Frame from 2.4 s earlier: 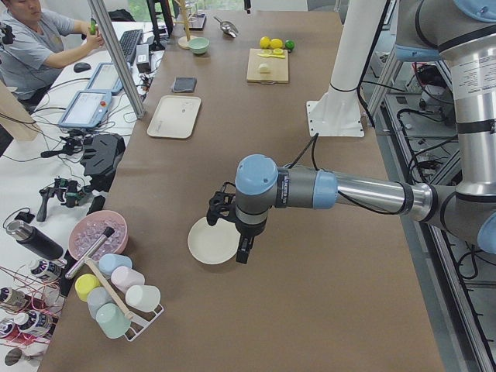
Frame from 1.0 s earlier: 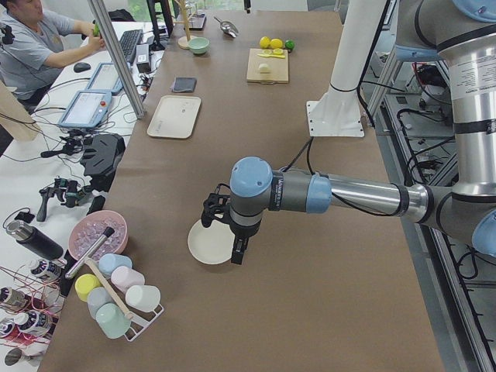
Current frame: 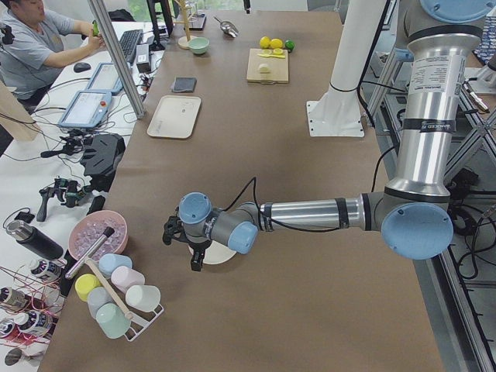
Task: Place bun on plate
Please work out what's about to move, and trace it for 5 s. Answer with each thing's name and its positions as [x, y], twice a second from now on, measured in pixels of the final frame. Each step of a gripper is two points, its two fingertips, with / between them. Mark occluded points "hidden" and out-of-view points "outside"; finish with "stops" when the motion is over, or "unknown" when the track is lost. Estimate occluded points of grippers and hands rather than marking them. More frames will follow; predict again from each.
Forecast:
round cream plate: [214, 240] [214, 240] [214, 240] [214, 240] [214, 240] [214, 231] [217, 195] [229, 148] [240, 120] [251, 112] [253, 111]
left gripper (near arm): [195, 270]/[197, 267] [197, 270]/[198, 266] [198, 270]/[200, 266] [201, 271]/[202, 267] [204, 272]/[205, 268] [207, 264]/[208, 260] [212, 225]/[213, 221] [232, 169]/[232, 166] [246, 136]/[247, 134] [257, 126]/[258, 123] [258, 124]/[260, 122]
right gripper (far arm): [248, 14]/[248, 12] [248, 14]/[248, 12] [247, 14]/[247, 12] [247, 14]/[247, 12] [247, 13]/[247, 12] [246, 14]/[246, 12] [245, 17]/[245, 15] [248, 31]/[248, 29] [252, 45]/[252, 43] [258, 60]/[258, 57] [260, 66]/[260, 64]

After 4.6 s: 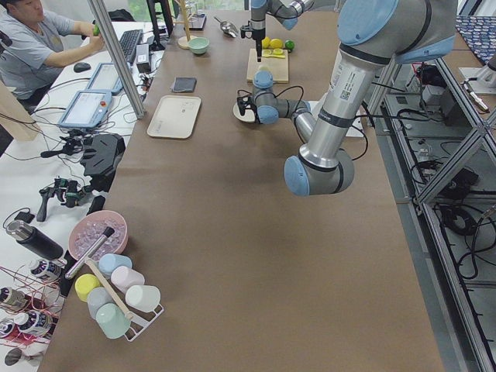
left gripper (near arm): [258, 124]/[260, 122] [258, 124]/[260, 122] [257, 125]/[259, 123] [254, 128]/[257, 126] [250, 131]/[254, 129] [246, 147]/[250, 146] [240, 175]/[245, 175] [239, 178]/[244, 178] [239, 180]/[244, 180] [238, 183]/[244, 183] [237, 200]/[241, 199]
right gripper (far arm): [259, 62]/[259, 60] [261, 67]/[261, 64] [261, 71]/[261, 67] [257, 71]/[257, 67] [254, 71]/[254, 67] [250, 81]/[250, 78] [246, 100]/[246, 97] [247, 105]/[247, 102] [249, 108]/[249, 105] [250, 108]/[250, 105] [244, 90]/[244, 87]

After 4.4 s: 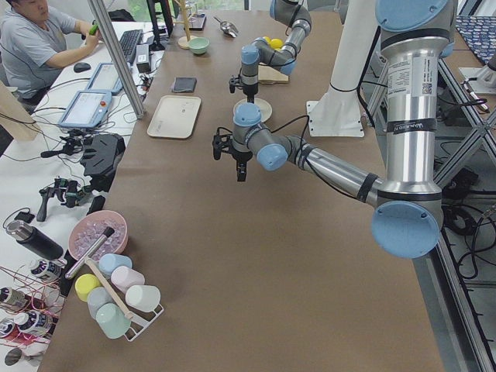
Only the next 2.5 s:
left gripper (near arm): [239, 181]/[244, 181] [237, 197]/[242, 197] [235, 214]/[239, 214] [235, 231]/[239, 230] [242, 249]/[245, 247] [249, 267]/[251, 264]
right gripper (far arm): [250, 111]/[250, 108] [245, 92]/[245, 89] [240, 73]/[240, 71] [237, 55]/[237, 52] [242, 36]/[242, 34] [247, 18]/[247, 16]

